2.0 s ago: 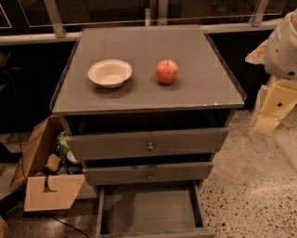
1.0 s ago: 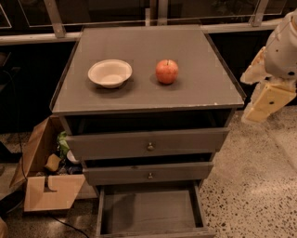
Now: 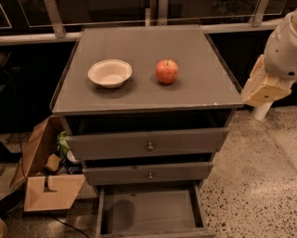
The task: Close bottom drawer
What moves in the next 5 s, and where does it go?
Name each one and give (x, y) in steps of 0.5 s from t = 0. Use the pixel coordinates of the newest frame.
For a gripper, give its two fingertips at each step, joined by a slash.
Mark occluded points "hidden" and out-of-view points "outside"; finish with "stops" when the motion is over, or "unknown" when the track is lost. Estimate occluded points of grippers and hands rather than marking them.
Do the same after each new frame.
robot gripper with yellow fingers: (241, 98)/(245, 103) (245, 108)/(249, 113) (259, 138)/(263, 143) (255, 178)/(259, 184) (254, 190)/(258, 194) (244, 212)/(248, 216) (234, 235)/(238, 236) (231, 236)/(235, 236) (219, 236)/(223, 236) (216, 236)/(219, 236) (212, 236)/(216, 236)

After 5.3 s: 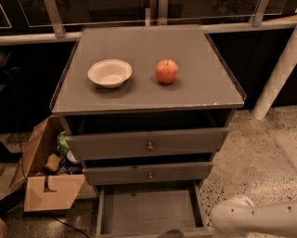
robot gripper with yellow fingers: (210, 236)/(213, 236) (205, 236)/(209, 236) (203, 236)/(207, 236) (201, 236)/(205, 236) (197, 236)/(201, 236) (194, 236)/(198, 236) (193, 236)/(196, 236) (193, 236)/(197, 236) (193, 236)/(196, 236) (191, 236)/(194, 236) (189, 236)/(192, 236)

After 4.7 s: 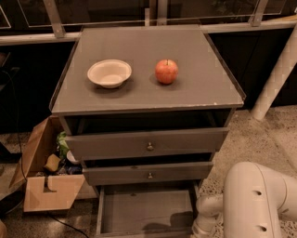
gray wooden drawer: (151, 212) (151, 211) (151, 209) (151, 204) (151, 204) (151, 204) (151, 204) (151, 203) (150, 201) (150, 200) (150, 198)
robot gripper with yellow fingers: (190, 236)/(193, 236) (189, 236)/(192, 236) (187, 234)/(191, 236) (187, 223)/(190, 228) (192, 228)/(194, 232) (192, 230)/(195, 234) (193, 234)/(196, 236) (191, 232)/(194, 236) (187, 227)/(190, 231) (186, 223)/(189, 228) (184, 220)/(187, 225)

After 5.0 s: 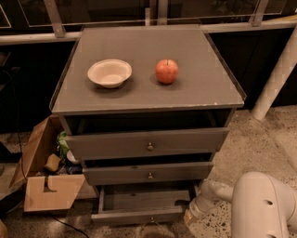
gray wooden drawer: (150, 198) (150, 196) (150, 196) (150, 196) (150, 196) (150, 196) (150, 196) (150, 195) (149, 192) (149, 190) (149, 188)
robot gripper with yellow fingers: (184, 220)/(187, 225) (182, 216)/(185, 220) (184, 214)/(187, 218) (186, 214)/(189, 218) (194, 213)/(197, 218) (194, 216)/(197, 220) (194, 222)/(196, 226) (190, 218)/(193, 222) (187, 212)/(190, 216) (184, 206)/(186, 210) (181, 203)/(184, 207)

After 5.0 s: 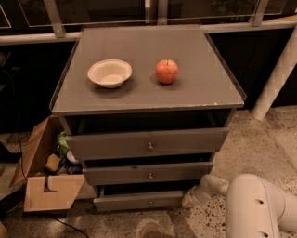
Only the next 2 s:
robot gripper with yellow fingers: (181, 203)/(184, 207) (180, 198)/(183, 202) (183, 198)/(185, 202) (186, 201)/(189, 206) (190, 205)/(193, 209)

